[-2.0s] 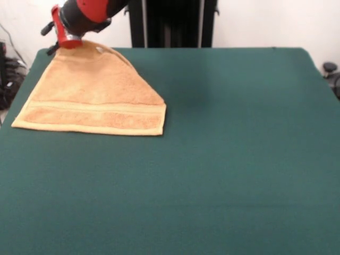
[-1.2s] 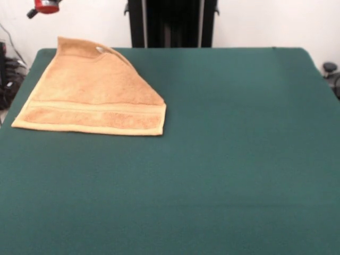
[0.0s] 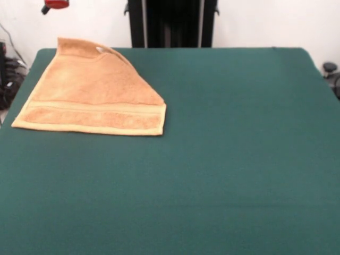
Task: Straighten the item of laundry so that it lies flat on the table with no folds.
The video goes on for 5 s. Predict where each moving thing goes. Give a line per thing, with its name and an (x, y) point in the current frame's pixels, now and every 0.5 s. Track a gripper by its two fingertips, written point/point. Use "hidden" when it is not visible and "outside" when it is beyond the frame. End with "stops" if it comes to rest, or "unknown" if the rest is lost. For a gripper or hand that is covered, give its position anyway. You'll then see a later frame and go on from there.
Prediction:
gripper: (44, 11)/outside (48, 8)/outside (39, 22)/(34, 6) (22, 54)/(13, 40) (7, 93)/outside (9, 115)/outside (8, 109)/outside (17, 107)/(8, 95) (36, 114)/(28, 101) (37, 115)/(30, 102) (37, 115)/(31, 102)

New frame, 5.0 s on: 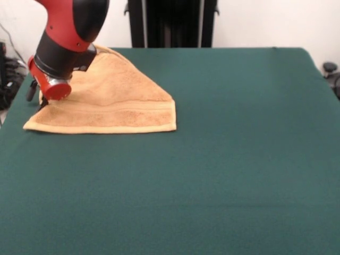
gripper: (37, 115)/(31, 102) (36, 114)/(29, 101) (16, 94)/(9, 83) outside outside outside (5, 28)/outside (46, 37)/(30, 28) (78, 48)/(63, 39) (111, 70)/(98, 59) (132, 87)/(121, 76)

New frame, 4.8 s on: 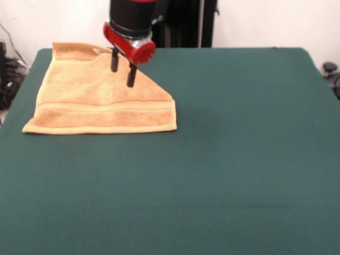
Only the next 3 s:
orange towel: (95, 96) (95, 96) (95, 96) (94, 96) (93, 96) (85, 97) (65, 99)
gripper: (127, 84)/(115, 73) (147, 98)/(138, 86) (150, 107)/(142, 95) (149, 107)/(141, 95) (145, 109)/(138, 96) (136, 112)/(128, 99) (96, 120)/(96, 120)

